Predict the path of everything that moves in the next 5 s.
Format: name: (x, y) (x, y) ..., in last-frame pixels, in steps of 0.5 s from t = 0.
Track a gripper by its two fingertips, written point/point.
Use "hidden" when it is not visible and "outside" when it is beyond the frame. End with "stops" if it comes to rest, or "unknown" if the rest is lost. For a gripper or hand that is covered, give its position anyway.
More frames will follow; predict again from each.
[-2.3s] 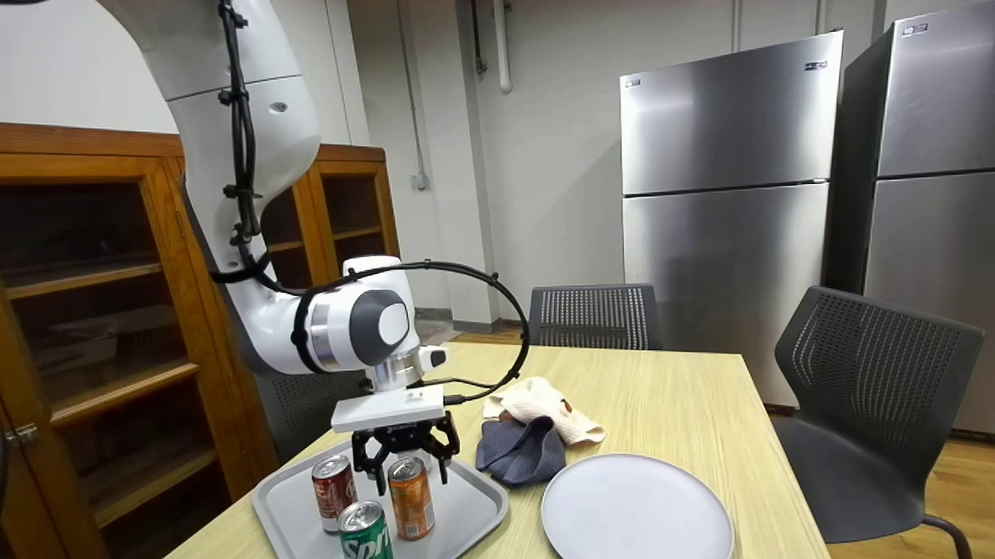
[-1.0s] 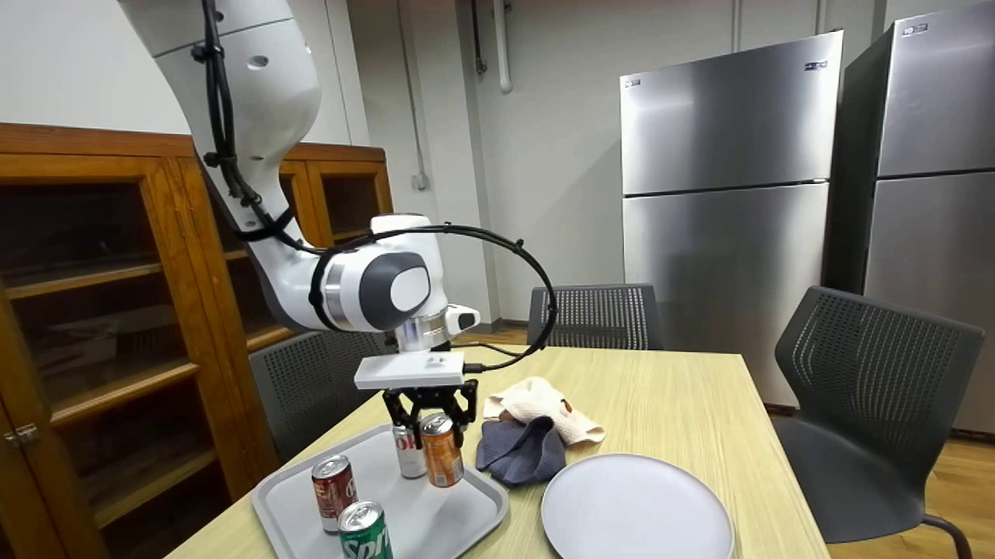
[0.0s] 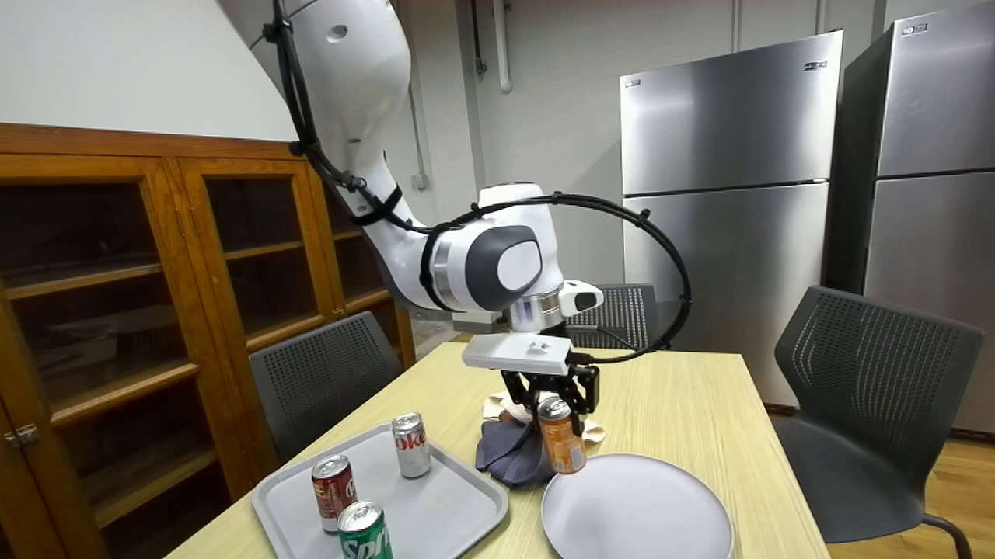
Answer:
orange soda can: (561, 435) (609, 456) (645, 484) (650, 510) (648, 517) stops
gripper: (579, 432)/(542, 428) (630, 453)/(592, 444) (665, 486)/(625, 472) (671, 514)/(631, 496) (667, 520)/(628, 500) (677, 510)/(619, 483) (699, 461)/(635, 442) (654, 423)/(595, 412) (590, 411)/(537, 406) (541, 401)/(490, 399) (493, 393)/(444, 393)

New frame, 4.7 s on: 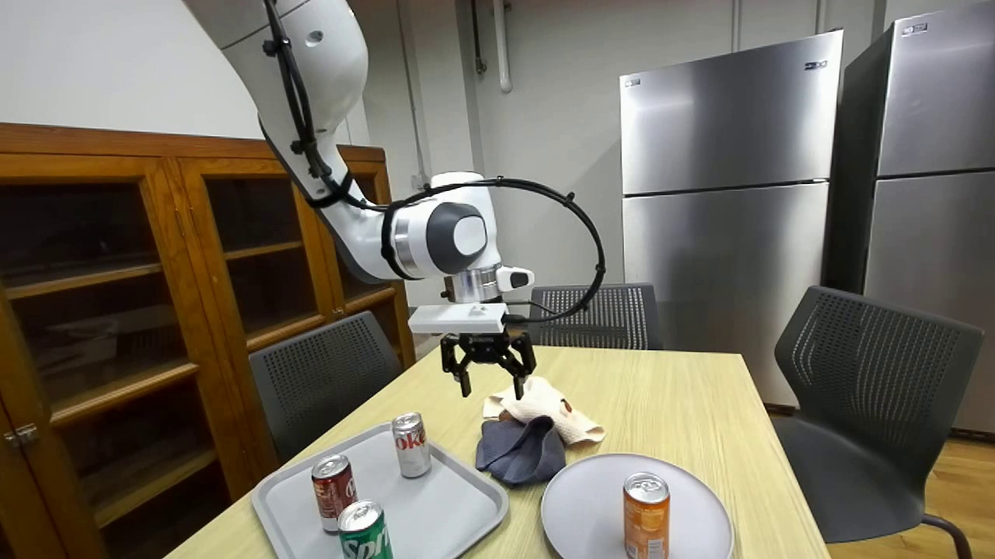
gripper: (519, 396)/(469, 396) (472, 390)/(424, 391) (446, 386)/(397, 390) (446, 387)/(397, 391) (440, 393)/(391, 397) (433, 402)/(385, 408) (434, 410)/(386, 418) (435, 423)/(388, 433) (436, 431)/(388, 440) (429, 437)/(397, 443) (429, 434)/(398, 440)

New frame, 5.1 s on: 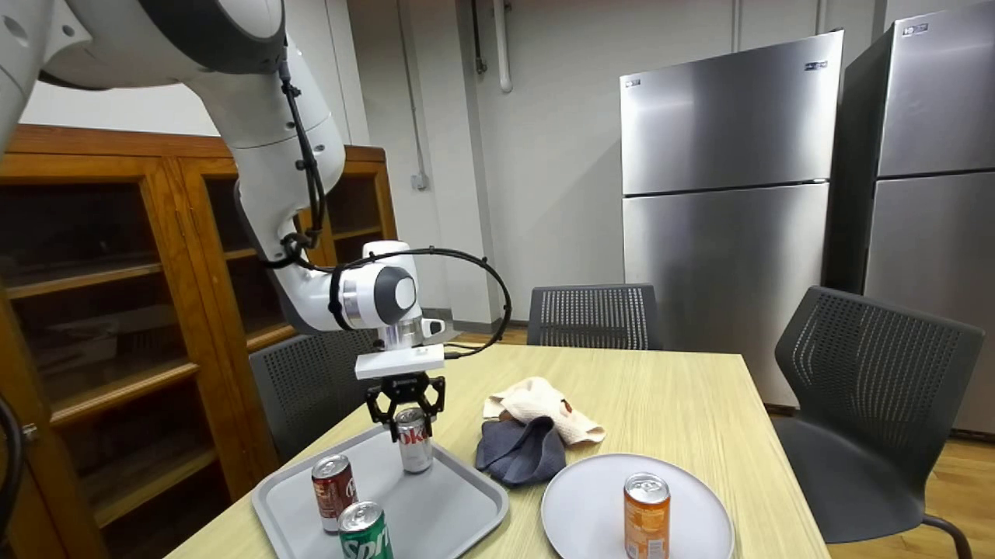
silver Diet Coke can: (414, 439) (442, 426) (471, 412) (500, 400) (542, 416) (573, 439) (591, 450) (616, 449) (637, 467) (649, 471) (659, 483)
gripper: (430, 433)/(398, 439) (444, 417)/(413, 423) (477, 399)/(445, 404) (517, 396)/(484, 399) (560, 413)/(525, 412) (590, 441)/(554, 436) (608, 451)/(572, 444) (632, 449)/(595, 441) (657, 470)/(619, 459) (667, 478)/(628, 465) (678, 489)/(639, 473)

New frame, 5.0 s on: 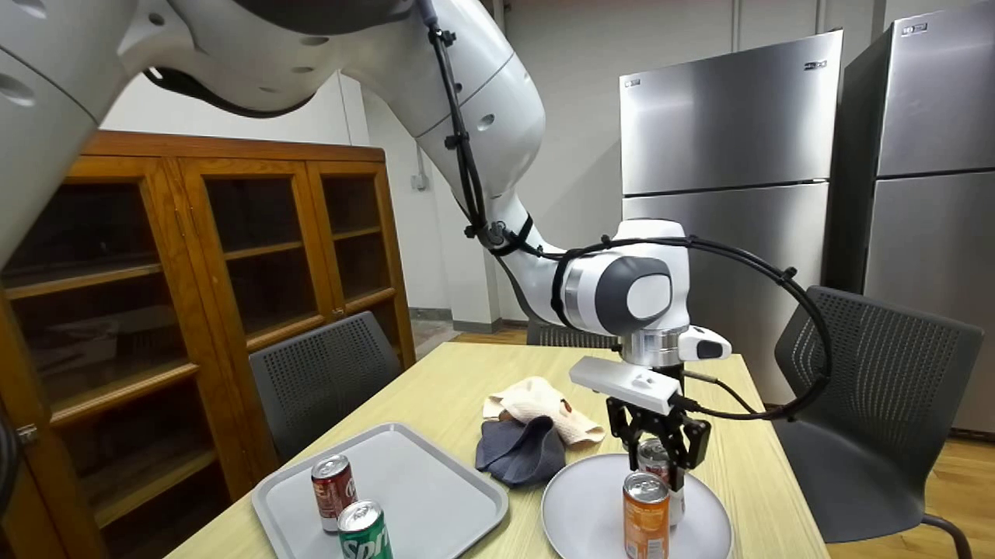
gripper: (678, 489)/(639, 473) (677, 501)/(639, 482) (685, 486)/(629, 460) (658, 425)/(604, 416) (603, 382)/(551, 382) (545, 381)/(496, 383) (545, 381)/(495, 384) (545, 381)/(495, 384) (545, 381)/(495, 384) (526, 386)/(476, 388) (488, 397)/(438, 398)

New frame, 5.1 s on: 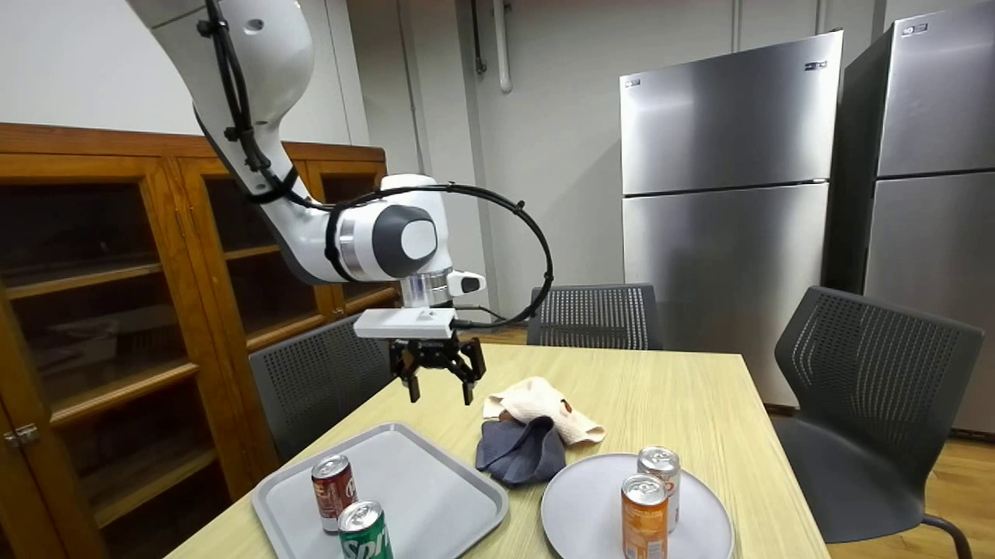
dark red soda can: (336, 494) (336, 494) (336, 494) (336, 494) (336, 494) (336, 494) (336, 494) (338, 493) (366, 473) (399, 448) (435, 427)
gripper: (470, 401)/(419, 400) (409, 410)/(357, 409) (381, 423)/(326, 426) (369, 440)/(312, 445) (367, 456)/(309, 462) (369, 466)/(312, 473) (369, 471)/(311, 480) (363, 473)/(312, 482) (358, 476)/(320, 483) (386, 451)/(349, 456) (449, 414)/(414, 416)

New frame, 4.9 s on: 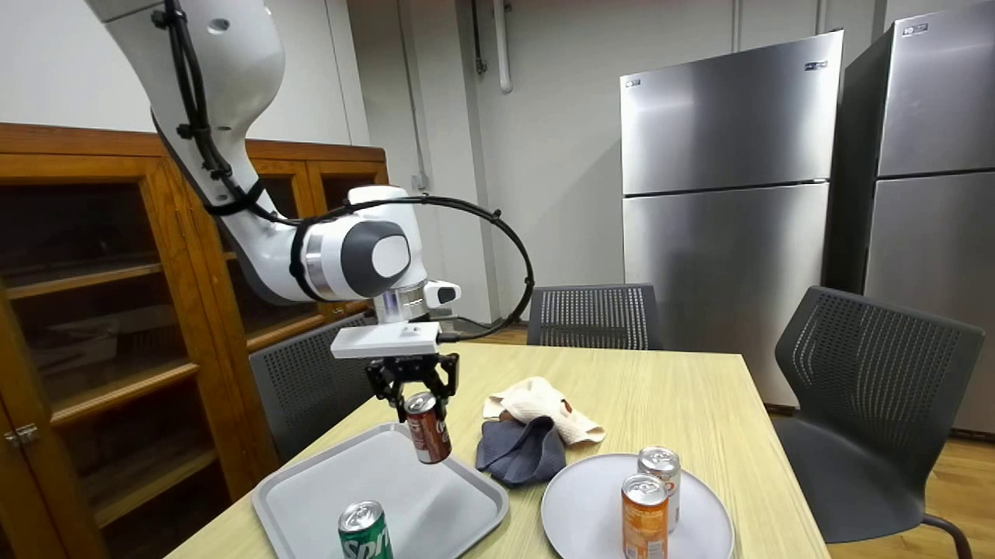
dark red soda can: (428, 427) (486, 428) (545, 428) (595, 435) (614, 447) stops
gripper: (441, 417)/(405, 420) (504, 406)/(469, 405) (566, 416)/(531, 413) (608, 427)/(574, 421) (628, 441)/(594, 434) (623, 446)/(590, 438) (625, 446)/(592, 438) (630, 443)/(586, 432) (639, 411)/(589, 402) (630, 367)/(577, 367) (571, 370)/(518, 373)

